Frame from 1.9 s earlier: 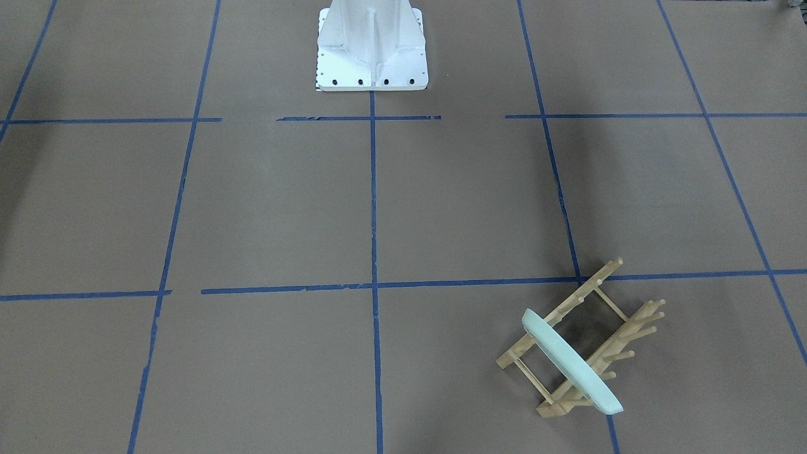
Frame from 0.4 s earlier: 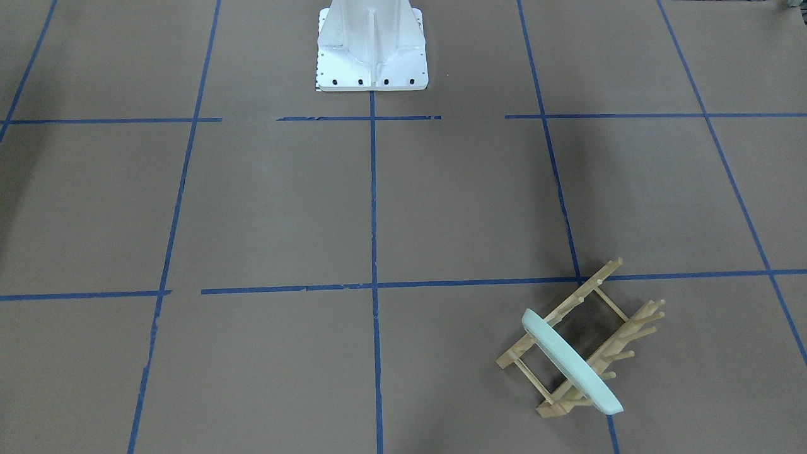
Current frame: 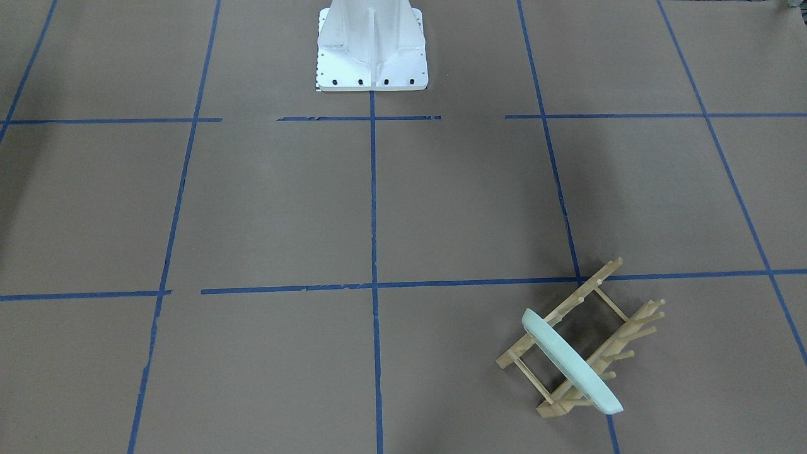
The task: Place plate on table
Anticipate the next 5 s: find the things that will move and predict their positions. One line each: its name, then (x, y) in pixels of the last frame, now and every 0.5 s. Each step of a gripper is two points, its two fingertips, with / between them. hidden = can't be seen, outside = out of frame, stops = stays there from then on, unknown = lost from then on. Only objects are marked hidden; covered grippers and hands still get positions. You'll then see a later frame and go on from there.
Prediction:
light green plate: (572, 362) (572, 362) (572, 362) (572, 362) (572, 362) (572, 362) (572, 362) (587, 359) (572, 321) (515, 245) (499, 222)
robot's left gripper: outside (762, 273)/(741, 288) (689, 312)/(686, 333) (643, 324)/(639, 346) (617, 332)/(597, 346) (600, 348)/(578, 360) (576, 373)/(558, 384) (564, 374)/(563, 375) (581, 324)/(579, 324) (480, 238)/(478, 239) (439, 203)/(437, 205)

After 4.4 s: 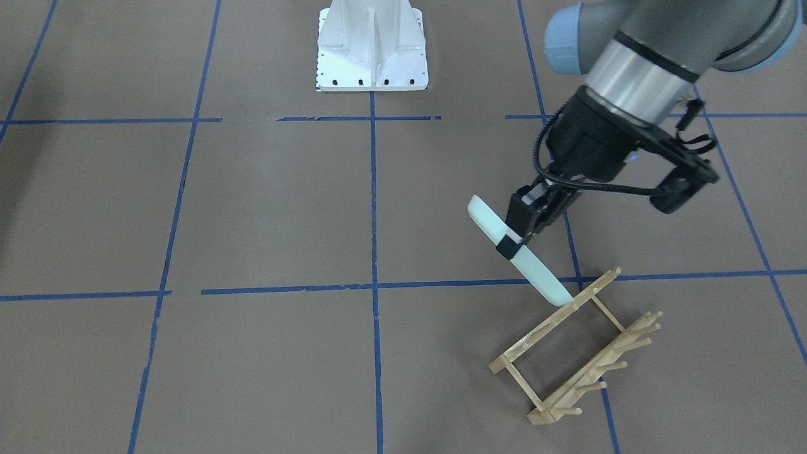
light green plate: (520, 251) (503, 228) (487, 206) (470, 183) stops
robot's left gripper: (508, 253)/(506, 254) (444, 206)/(442, 207) (437, 206)/(436, 208) (444, 209)/(442, 211) (453, 191)/(434, 207) (538, 222)/(494, 246) (712, 240)/(662, 252) outside outside outside outside

